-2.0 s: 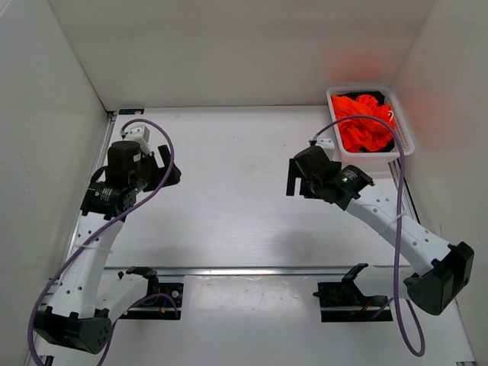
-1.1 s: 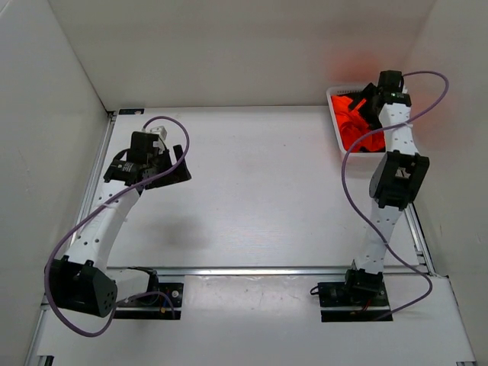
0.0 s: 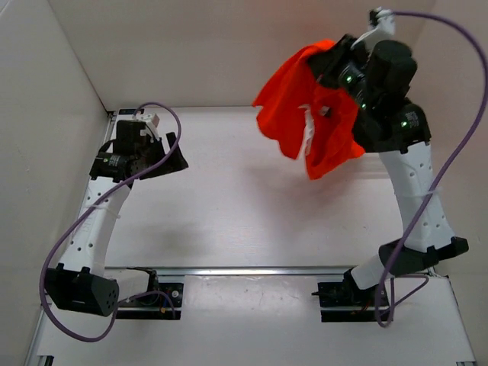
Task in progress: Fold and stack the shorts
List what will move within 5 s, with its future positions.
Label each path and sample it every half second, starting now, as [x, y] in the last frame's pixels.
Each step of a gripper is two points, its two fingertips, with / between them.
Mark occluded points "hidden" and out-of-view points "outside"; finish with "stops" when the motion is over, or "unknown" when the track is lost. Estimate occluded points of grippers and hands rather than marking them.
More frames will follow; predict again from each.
orange shorts: [310, 109] [257, 180] [249, 191] [248, 191] [249, 171] [254, 131] [250, 186] [252, 192] [253, 192] [253, 189] [246, 173]
robot's left gripper: [162, 170]/[186, 164] [159, 173]/[167, 169] [180, 169]/[196, 162] [194, 170]/[196, 169] [193, 152]/[193, 152] [165, 85]/[165, 85] [157, 205]/[169, 195] [168, 210]/[188, 198] [175, 208]/[195, 198] [189, 199]/[189, 199] [173, 146]/[173, 146]
robot's right gripper: [307, 59]/[307, 59] [273, 177]/[276, 177] [234, 198]/[257, 194] [214, 189]/[219, 186] [263, 148]/[263, 148] [311, 84]/[312, 84] [285, 226]/[304, 219] [289, 245]/[305, 258] [289, 247]/[295, 263] [299, 247]/[299, 247] [292, 188]/[292, 188]

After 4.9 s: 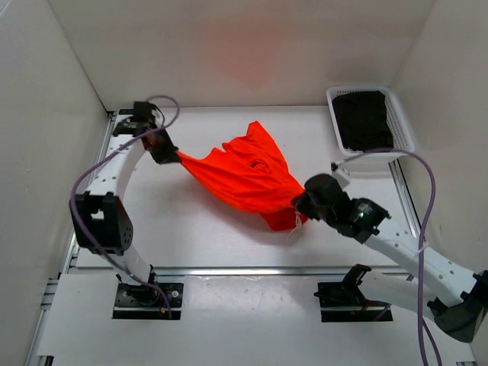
orange shorts: [250, 177] [223, 153] [215, 183] [235, 195] [246, 183] [247, 177] [247, 177] [246, 176] [243, 188] [242, 195] [242, 195]
robot's left gripper: [179, 160]/[179, 160] [125, 112]/[125, 112] [58, 119]/[58, 119] [150, 117]/[150, 117] [162, 130]/[178, 117] [160, 139]/[168, 134] [174, 163]/[193, 153] [184, 154]/[184, 154] [173, 178]/[173, 178] [159, 183]/[179, 175] [171, 155]/[185, 149]
robot's right gripper: [294, 201]/[294, 201] [304, 154]/[305, 153] [341, 157]/[342, 157] [299, 150]/[300, 150] [290, 124]/[306, 131] [282, 142]/[296, 146] [295, 169]/[314, 178] [302, 176]/[303, 176] [310, 188]/[310, 189] [307, 187]/[326, 194] [286, 150]/[288, 150]

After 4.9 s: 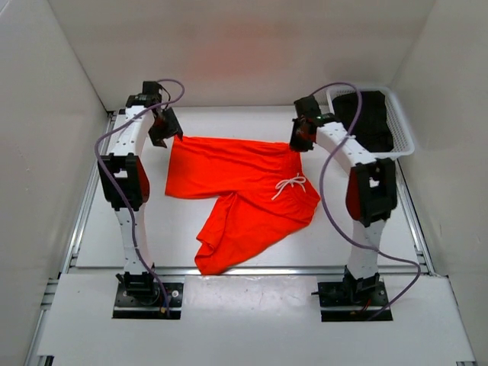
orange shorts: [242, 195] [243, 194] [250, 185] [252, 181] [252, 181] [252, 181] [249, 181] [246, 181] stops
robot's left gripper: [167, 147]/[181, 140] [180, 162]/[192, 155] [190, 147]/[202, 137] [168, 140]/[185, 129] [195, 220]/[208, 217] [206, 224]/[212, 223] [195, 197]/[195, 197] [170, 192]/[186, 187] [185, 222]/[204, 216] [199, 254]/[213, 250] [200, 240]/[200, 240]
robot's right gripper: [292, 150]/[295, 151] [289, 151]/[291, 151] [285, 134]/[301, 141] [272, 112]/[294, 120] [293, 201]/[309, 205] [301, 206]/[316, 211] [303, 208]/[319, 213] [301, 208]/[321, 215] [309, 210]/[328, 220] [317, 202]/[332, 213] [311, 196]/[313, 197]

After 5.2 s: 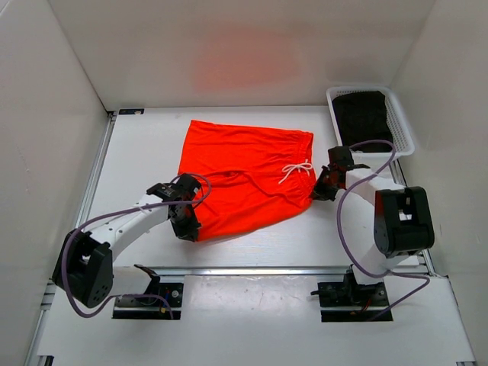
orange shorts: [243, 178] [260, 184] [252, 165] [257, 159] [261, 159] [259, 160] [251, 162] [241, 197] [244, 213] stops
robot's left gripper: [195, 239]/[195, 239] [192, 217]/[192, 217] [193, 141]/[193, 141] [195, 137]/[213, 126] [182, 166]/[203, 158] [200, 167]/[200, 167] [188, 171]/[188, 171] [175, 214]/[179, 212] [171, 182]/[181, 177] [175, 183]/[191, 177] [185, 186]/[185, 186]
robot's right gripper: [312, 197]/[312, 197] [327, 221]/[327, 221] [326, 188]/[327, 188] [315, 134]/[333, 150] [316, 178]/[335, 195] [310, 173]/[322, 185] [308, 181]/[308, 181] [307, 220]/[308, 221] [306, 199]/[322, 205] [301, 186]/[320, 189] [310, 187]/[310, 187]

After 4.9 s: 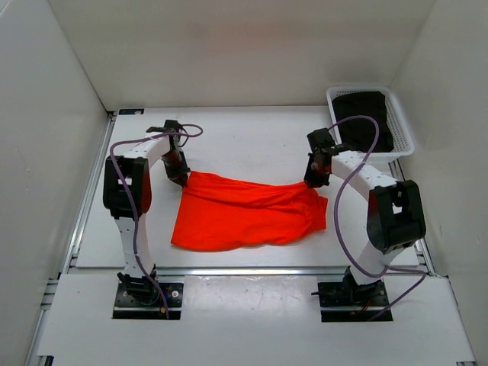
orange shorts: [244, 213] [249, 210] [252, 209] [252, 209] [252, 209] [251, 208] [257, 204] [253, 203] [235, 208] [227, 209] [227, 209]
robot's left gripper: [185, 186]/[185, 186] [183, 176]/[183, 176] [179, 168]/[200, 161] [167, 190]/[189, 183] [167, 201]/[189, 194] [169, 201]/[191, 194] [168, 207]/[186, 199] [186, 210]/[200, 204] [194, 209]/[208, 203] [164, 193]/[184, 183] [194, 196]/[217, 195]
robot's right gripper: [310, 186]/[310, 186] [320, 187]/[320, 187] [321, 185]/[342, 195] [320, 208]/[343, 222] [315, 223]/[327, 243] [324, 225]/[324, 225] [335, 187]/[335, 187] [310, 169]/[311, 169] [233, 182]/[234, 182] [250, 175]/[273, 174] [268, 206]/[288, 213]

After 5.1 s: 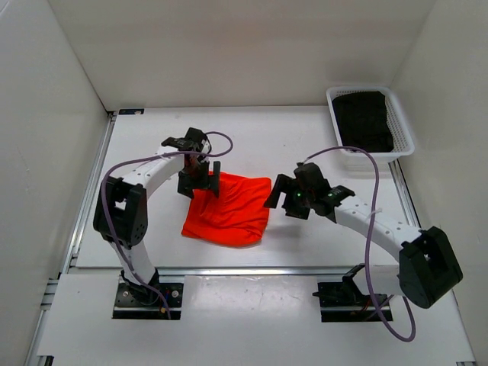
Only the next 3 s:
orange shorts: [227, 209] [227, 209] [227, 210] [237, 210] stops
robot's left gripper: [194, 197]/[217, 196] [207, 204]/[228, 201] [212, 203]/[231, 200] [231, 198]/[234, 197] [215, 193]/[220, 192] [199, 183]/[220, 180] [219, 188]/[219, 188]
robot's right gripper: [265, 205]/[285, 212] [254, 210]/[271, 217] [251, 210]/[266, 216] [270, 212]/[270, 212] [261, 199]/[284, 203] [268, 196]/[270, 196] [262, 203]/[262, 203]

